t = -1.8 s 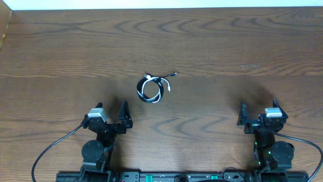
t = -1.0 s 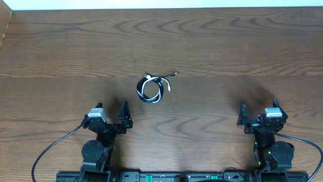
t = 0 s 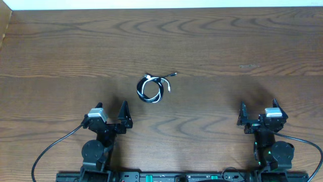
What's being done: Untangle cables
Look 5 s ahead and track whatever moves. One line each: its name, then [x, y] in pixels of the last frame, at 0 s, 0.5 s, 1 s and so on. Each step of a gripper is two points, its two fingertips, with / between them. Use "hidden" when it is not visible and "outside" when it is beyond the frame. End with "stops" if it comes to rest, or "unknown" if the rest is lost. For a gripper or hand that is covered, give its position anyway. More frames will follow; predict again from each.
robot's left gripper: [102, 103]/[126, 102] [102, 103]/[126, 102] [102, 103]/[126, 102] [102, 103]/[126, 102] [102, 103]/[126, 102] [102, 103]/[126, 102] [102, 103]/[126, 102] [102, 103]/[126, 102] [87, 102]/[116, 103] [83, 96]/[116, 101] [108, 74]/[137, 79]
robot's right gripper: [242, 102]/[271, 101] [242, 102]/[271, 100] [242, 102]/[271, 100] [242, 102]/[271, 100] [242, 102]/[271, 100] [242, 102]/[271, 100] [242, 102]/[271, 101] [241, 102]/[270, 100] [226, 108]/[252, 95] [233, 109]/[264, 91] [227, 82]/[252, 67]

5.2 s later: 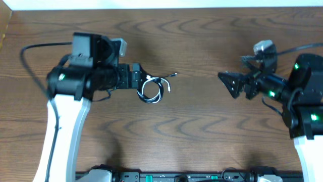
black cable: [151, 88] [151, 88] [151, 88] [151, 88] [151, 88] [150, 88] [153, 88] [153, 88] [153, 88] [155, 88] [159, 88]
white cable: [153, 88] [153, 88] [153, 88] [153, 88] [153, 88] [152, 89] [155, 88] [155, 88] [155, 88] [156, 88] [160, 88]
robot's left gripper: [121, 73]/[146, 74] [139, 77]/[140, 76] [133, 79]/[135, 79] [133, 83]/[137, 83] [134, 83]/[141, 82] [135, 85]/[141, 84] [143, 84]/[144, 83] [143, 84]/[146, 83] [140, 84]/[145, 83] [143, 85]/[144, 85] [146, 85]/[147, 85]
robot's right gripper: [219, 73]/[239, 60] [222, 68]/[222, 68] [197, 70]/[199, 69] [181, 71]/[183, 71] [176, 74]/[179, 74] [175, 75]/[180, 75] [178, 76]/[187, 77] [174, 79]/[185, 80] [168, 82]/[178, 82] [170, 80]/[180, 80] [177, 72]/[183, 73]

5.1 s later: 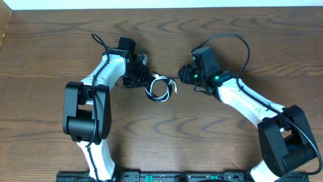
black cable: [159, 87] [167, 90] [171, 92] [166, 97] [166, 95] [166, 95] [166, 95] [166, 94] [166, 94] [166, 93] [171, 92]
white cable: [161, 87] [168, 91] [172, 93] [168, 97] [167, 95] [167, 95] [167, 95] [166, 95] [166, 94] [167, 93] [171, 93]
robot's left gripper: [148, 84]/[149, 84] [157, 83]/[157, 83] [162, 82]/[163, 83] [161, 82]/[162, 83] [151, 82]/[160, 83] [144, 86]/[151, 85] [148, 84]/[155, 83] [149, 85]/[156, 85] [153, 86]/[154, 86] [156, 86]/[156, 86] [157, 85]/[160, 84]
robot's right gripper: [179, 73]/[186, 74] [191, 75]/[199, 79] [184, 86]/[190, 89] [183, 88]/[187, 90] [180, 89]/[185, 92] [182, 89]/[186, 90] [178, 73]/[182, 73] [165, 85]/[170, 85] [168, 97]/[173, 98] [182, 96]/[186, 97] [186, 89]/[193, 91]

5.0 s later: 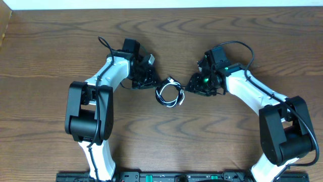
robot's left gripper: [157, 85]/[160, 84] [157, 86]/[161, 86] [159, 86]/[160, 86] [163, 86]/[164, 86] stops
robot's right gripper: [186, 89]/[193, 91] [196, 82]/[206, 86] [188, 88]/[195, 90] [183, 91]/[183, 91] [183, 90]/[188, 91] [193, 89]/[197, 90] [194, 90]/[201, 92] [193, 92]/[198, 93] [189, 95]/[189, 95] [191, 93]/[195, 93] [188, 98]/[194, 97]

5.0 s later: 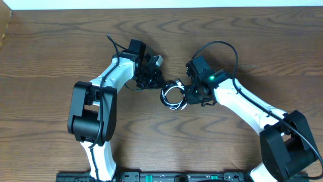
black cable: [175, 95] [175, 95] [178, 97] [178, 97] [179, 95] [180, 92] [183, 94] [186, 97] [188, 97] stops
white cable: [175, 96] [175, 96] [179, 98] [179, 98] [179, 96] [181, 94] [183, 97] [186, 100] [188, 101] stops
robot's left gripper: [164, 86]/[165, 86] [164, 86]/[165, 86] [169, 86]/[169, 86] [160, 92]/[166, 92] [166, 95]/[167, 95] [169, 87]/[170, 87] [174, 88]/[175, 88] [177, 89]/[177, 89] [180, 90]/[180, 90] stops
robot's right gripper: [188, 98]/[194, 97] [192, 98]/[192, 98] [186, 95]/[188, 95] [189, 97]/[195, 97] [194, 97]/[198, 97] [191, 98]/[194, 98] [191, 96]/[192, 96] [194, 99]/[196, 99] [197, 99]/[199, 100] [195, 99]/[201, 100] [197, 100]/[203, 100]

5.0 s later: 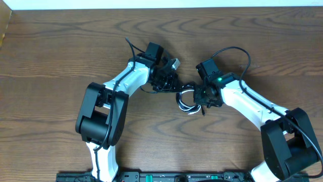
black cable: [190, 98] [190, 98] [190, 98] [190, 98] [190, 98] [190, 98] [189, 97] [188, 95] [191, 93] [193, 93] [196, 94]
robot's left gripper: [181, 90]/[182, 90] [181, 90]/[182, 90] [182, 90]/[182, 90] [182, 90]/[182, 90] [182, 90]/[182, 90] [182, 90]/[182, 90] [182, 90]/[182, 90] [182, 90]/[182, 90] [182, 89]/[182, 89] [182, 89]/[183, 89] [192, 92]/[192, 92]
robot's right gripper: [197, 100]/[203, 100] [193, 100]/[199, 101] [184, 94]/[189, 95] [185, 94]/[189, 95] [197, 104]/[203, 105] [198, 108]/[203, 109] [198, 112]/[202, 112] [198, 106]/[198, 106] [195, 97]/[195, 97] stops

